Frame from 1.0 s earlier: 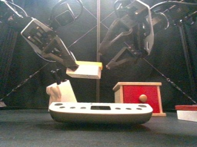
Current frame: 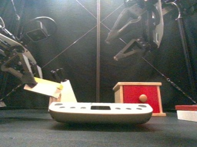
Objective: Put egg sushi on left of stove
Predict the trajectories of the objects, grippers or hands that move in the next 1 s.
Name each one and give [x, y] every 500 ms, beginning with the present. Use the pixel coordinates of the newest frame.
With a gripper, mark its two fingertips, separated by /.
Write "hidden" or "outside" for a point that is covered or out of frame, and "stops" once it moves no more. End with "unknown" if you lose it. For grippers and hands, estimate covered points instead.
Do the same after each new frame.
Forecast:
yellow and white egg sushi: [44, 88] [37, 103] [34, 107]
left gripper: [35, 85]/[41, 82] [29, 101]/[36, 98] [28, 103]/[36, 101]
right gripper: [107, 42]/[115, 59] [108, 44]/[117, 60] [109, 46]/[117, 61]

